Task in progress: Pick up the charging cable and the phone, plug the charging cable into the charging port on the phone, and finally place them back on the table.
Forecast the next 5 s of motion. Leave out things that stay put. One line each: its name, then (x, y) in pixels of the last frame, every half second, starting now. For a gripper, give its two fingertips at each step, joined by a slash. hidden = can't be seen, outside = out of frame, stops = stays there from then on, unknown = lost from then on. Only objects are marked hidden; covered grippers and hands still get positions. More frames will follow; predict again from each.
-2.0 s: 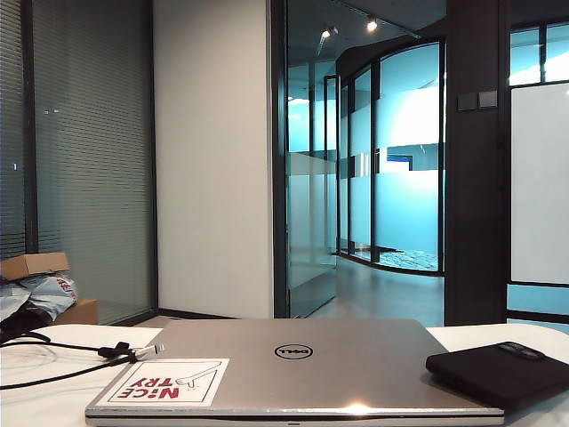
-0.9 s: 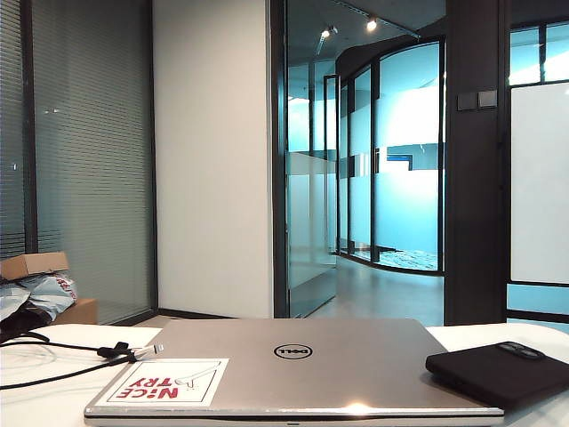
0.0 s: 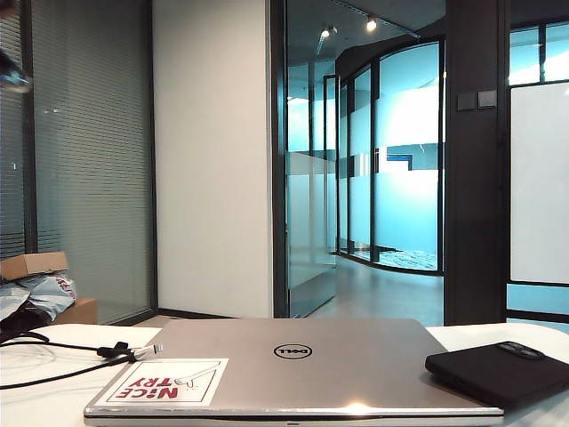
robot's left gripper: (21, 83)/(26, 81) (55, 129)/(60, 128) (78, 234)/(96, 243) (82, 262)/(107, 307) (85, 292)/(104, 342) (88, 319)/(107, 372) (109, 315)/(130, 364) (108, 336)/(122, 380) (113, 325)/(127, 370) (113, 329)/(127, 374) (125, 350)/(126, 355)

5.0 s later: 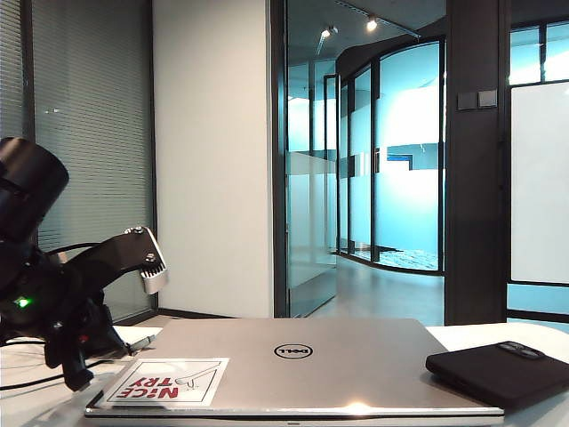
black charging cable with silver plug: (90, 366) (87, 312) (86, 235) (129, 221) (146, 231) (151, 266) (155, 322) (157, 318) stops
black smartphone: (504, 374) (504, 374) (504, 374) (504, 374) (504, 374) (504, 374) (504, 374) (504, 374) (504, 373) (498, 368) (484, 355)
robot's left gripper: (125, 350)/(126, 355) (127, 293)/(130, 295) (127, 175)/(132, 174) (229, 96)/(234, 91) (268, 59)/(272, 53) (251, 170)/(257, 167) (254, 235)/(259, 232) (262, 217)/(268, 214) stops
robot's right gripper: outside outside outside (453, 9)/(454, 10) (524, 84)/(525, 85) outside (553, 263)/outside (536, 312)/outside (517, 342)/(566, 414) (496, 340)/(538, 407) (501, 352)/(524, 390)

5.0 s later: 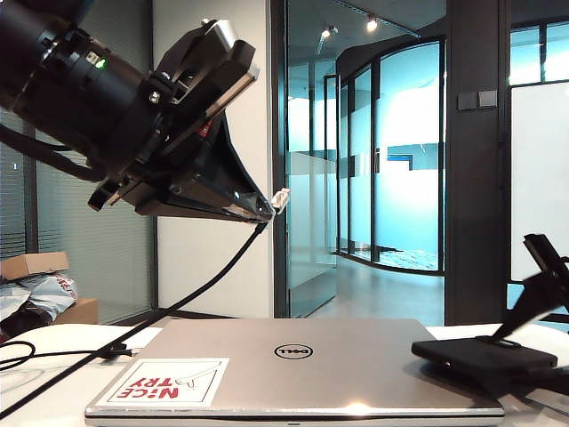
black charging cable with silver plug: (157, 317) (157, 317) (157, 317) (157, 317) (157, 317) (157, 317) (157, 317) (157, 317) (157, 317) (157, 319) (156, 328)
black smartphone: (485, 356) (469, 346) (482, 330) (530, 289) (554, 296) (555, 337) (555, 354) (556, 356) (554, 355) (536, 335) (454, 245)
robot's left gripper: (263, 215)/(269, 212) (263, 215)/(269, 212) (263, 215)/(269, 212) (263, 215)/(269, 212) (263, 215)/(269, 212) (263, 215)/(269, 212) (263, 215)/(269, 212) (263, 216)/(268, 212) (263, 215)/(269, 212) (263, 215)/(269, 212) (255, 234)/(260, 231)
robot's right gripper: (500, 350)/(526, 392) (506, 360)/(516, 377) (504, 332)/(509, 339) (554, 239)/(561, 243) outside outside outside outside outside outside (447, 247)/(451, 251)

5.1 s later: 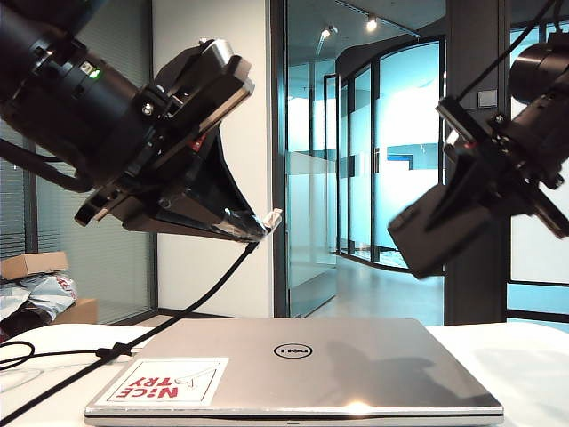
black charging cable with silver plug: (156, 330) (159, 331) (168, 328) (171, 326) (171, 326) (171, 326) (220, 338) (292, 355) (320, 397) stops
black smartphone: (441, 230) (373, 199) (323, 175) (311, 175) (310, 176) (311, 178) (301, 169) (307, 178) (320, 184) (354, 179) (360, 167)
robot's left gripper: (254, 235)/(260, 232) (255, 236)/(261, 232) (278, 221)/(285, 216) (280, 218)/(286, 212) (280, 218)/(286, 212) (281, 219)/(286, 213) (281, 217)/(287, 211) (283, 211)/(289, 205) (271, 214)/(309, 190) (274, 320)/(316, 313) (298, 385)/(340, 392)
robot's right gripper: (430, 232)/(434, 236) (375, 200)/(377, 205) (321, 174)/(322, 180) (300, 169)/(301, 175) (298, 171)/(300, 176) (299, 175)/(300, 181) (289, 164)/(290, 170) (295, 171)/(297, 177) (317, 180)/(319, 185) (352, 168)/(355, 173) (352, 165)/(354, 170)

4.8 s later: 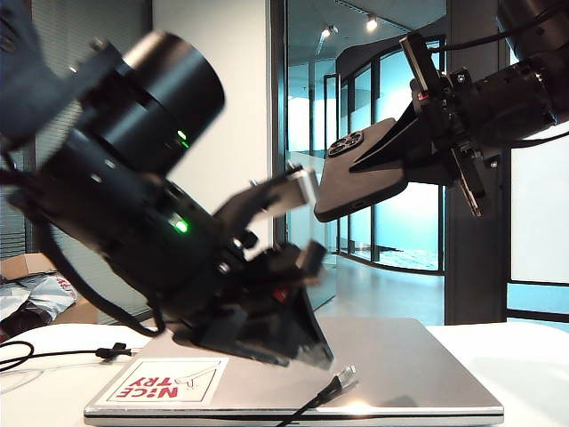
black charging cable with silver plug: (320, 397) (320, 397) (326, 396) (324, 396) (313, 397) (313, 397) (313, 397) (309, 398) (304, 406) stops
robot's left gripper: (289, 358)/(331, 360) (301, 406)/(342, 417) (300, 410)/(325, 417) (291, 419)/(296, 420) (265, 422)/(270, 424) (250, 424)/outside outside outside outside (251, 392)/(286, 401) (266, 376)/(301, 384)
robot's right gripper: (353, 167)/(356, 172) (352, 158)/(354, 163) stops

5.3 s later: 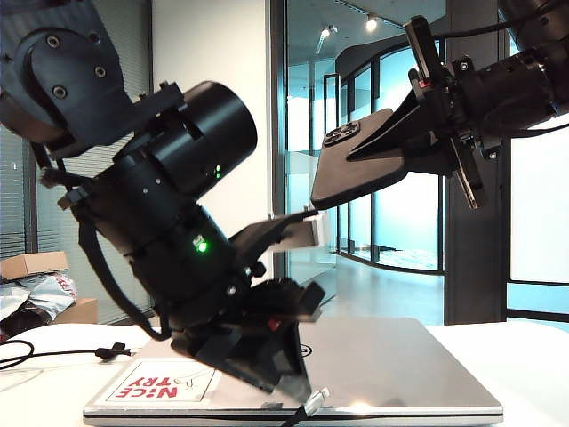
black charging cable with silver plug: (306, 409) (306, 410) (307, 411) hidden hidden (324, 424) (327, 425) (332, 425) hidden (265, 380) (215, 324)
black smartphone: (359, 159) (359, 159) (363, 159) (386, 156) (408, 154) (407, 153) (407, 153) stops
robot's left gripper: (276, 388)/(311, 397) (270, 404)/(305, 415) (281, 406)/(316, 417) (267, 415)/(301, 425) outside (284, 416)/outside outside outside outside (306, 332)/(312, 333) (334, 190)/(340, 186)
robot's right gripper: (351, 156)/(353, 161) (351, 156)/(353, 161) (351, 155)/(353, 160) (401, 155)/(404, 160) (402, 154)/(405, 159) (402, 154)/(404, 158) (400, 153)/(403, 157) (400, 153)/(403, 157) (400, 153)/(403, 157) (400, 153)/(403, 157) (390, 138)/(392, 143)

